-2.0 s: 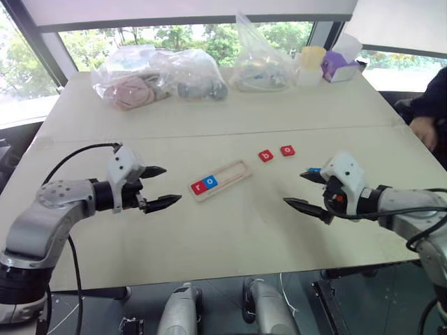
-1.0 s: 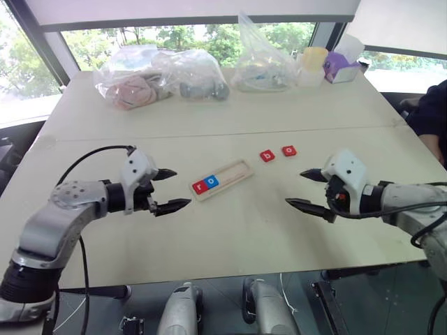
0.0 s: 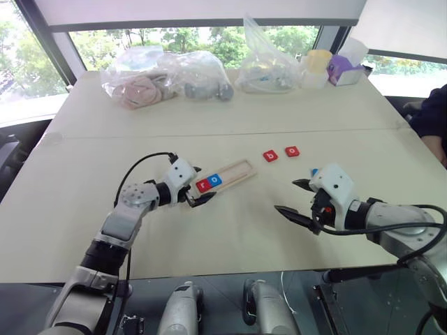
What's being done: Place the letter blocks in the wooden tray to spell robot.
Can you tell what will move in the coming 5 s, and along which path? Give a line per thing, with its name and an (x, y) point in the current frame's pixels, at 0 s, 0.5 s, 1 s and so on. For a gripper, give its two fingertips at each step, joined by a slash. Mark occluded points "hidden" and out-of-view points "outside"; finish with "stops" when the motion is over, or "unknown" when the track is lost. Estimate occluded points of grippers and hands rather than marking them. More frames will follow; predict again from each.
wooden tray: (222, 180) (222, 180) (225, 185) (233, 210) (239, 217) (238, 217) stops
red letter r block: (200, 187) (200, 187) (202, 190) (205, 210) (211, 215) (210, 216) stops
blue letter o block: (211, 181) (211, 181) (214, 186) (218, 208) (225, 214) (224, 215) stops
red letter b block: (268, 156) (268, 156) (268, 156) (268, 156) (268, 156) (268, 156) (268, 156) (267, 155) (264, 154) (288, 175) (300, 200)
left gripper: (202, 169)/(217, 193) (206, 172)/(218, 194) (208, 181)/(217, 200) (214, 201)/(218, 224) (219, 205)/(221, 229) (207, 196)/(212, 225) (196, 188)/(204, 220) (185, 180)/(196, 214) (179, 179)/(191, 211) (184, 183)/(194, 216) (189, 184)/(197, 217)
right gripper: (291, 182)/(273, 206) (292, 180)/(274, 204) (291, 179)/(272, 203) (291, 180)/(272, 205) (289, 179)/(270, 202) (282, 167)/(264, 185) (276, 156)/(258, 169) (267, 148)/(253, 157) (261, 147)/(252, 156) (286, 170)/(280, 175) (298, 193)/(290, 199)

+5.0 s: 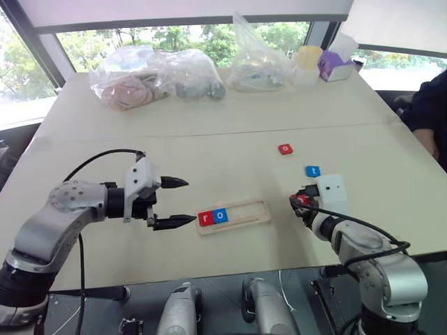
red letter b block: (300, 200) (292, 205) (292, 206) (292, 206) (292, 207) (291, 205) (252, 198) (236, 211) stops
right gripper: (298, 193)/(290, 199) (288, 196)/(275, 204) (291, 195)/(282, 212) (294, 194)/(290, 221) (289, 195)/(287, 223) (289, 198)/(286, 213) (249, 190)/(252, 207) (233, 203)/(236, 219) (234, 204)/(237, 220) (234, 204)/(238, 221) (233, 201)/(238, 228)

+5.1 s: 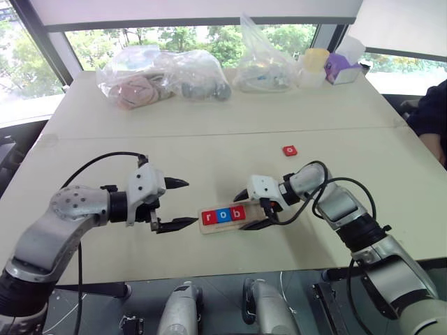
red letter o block: (288, 150) (288, 150) (287, 150) (283, 149) (285, 161) (295, 199) (297, 206) (296, 208) (297, 208) (297, 208) (293, 205)
left gripper: (189, 184)/(199, 218) (193, 184)/(203, 218) (198, 185)/(207, 220) (200, 184)/(208, 219) (201, 186)/(209, 221) (202, 189)/(210, 224) (202, 188)/(210, 223) (203, 187)/(209, 222) (205, 185)/(211, 221) stops
right gripper: (233, 201)/(238, 229) (253, 170)/(252, 193) (284, 140)/(273, 150) (280, 142)/(275, 151) (282, 155)/(277, 163) (293, 193)/(286, 201) (293, 198)/(286, 205) (291, 199)/(282, 210) (292, 196)/(286, 216) (293, 194)/(289, 220) (292, 195)/(289, 214)

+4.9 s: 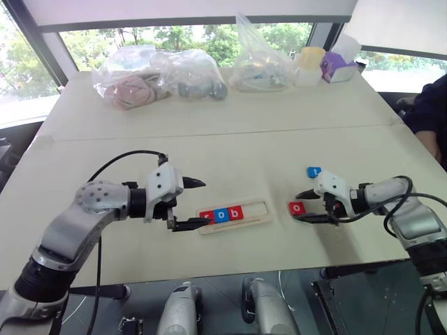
red letter o block: (297, 208) (275, 195) (251, 208) (249, 211) stops
blue letter t block: (314, 172) hidden (314, 172) (314, 172) (314, 172) (314, 172) (314, 172) (314, 172) (312, 172) (309, 180) (306, 199)
right gripper: (295, 197)/(293, 217) (276, 188)/(275, 204) (250, 200)/(252, 216) (247, 202)/(250, 218) (246, 202)/(248, 218) (255, 182)/(255, 203) (268, 157)/(264, 184) (315, 151)/(296, 162) (305, 162)/(294, 174) (304, 173)/(296, 182) (302, 192)/(296, 201)

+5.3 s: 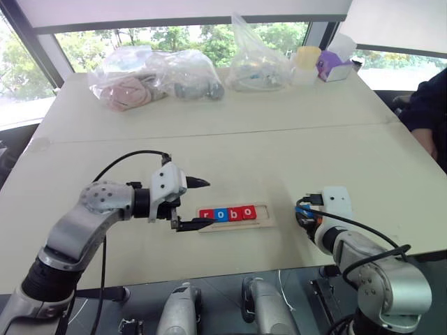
blue letter t block: (304, 211) (303, 211) (303, 211) (303, 211) (296, 211) (277, 209) (270, 209) (267, 211) (263, 211) stops
right gripper: (301, 203)/(295, 213) (303, 201)/(296, 218) (308, 198)/(298, 224) (306, 198)/(299, 224) (295, 201)/(292, 224) (276, 201)/(276, 219) (269, 202)/(270, 218) (266, 203)/(267, 220) (261, 204)/(263, 220) (259, 202)/(263, 223) (261, 182)/(261, 207)

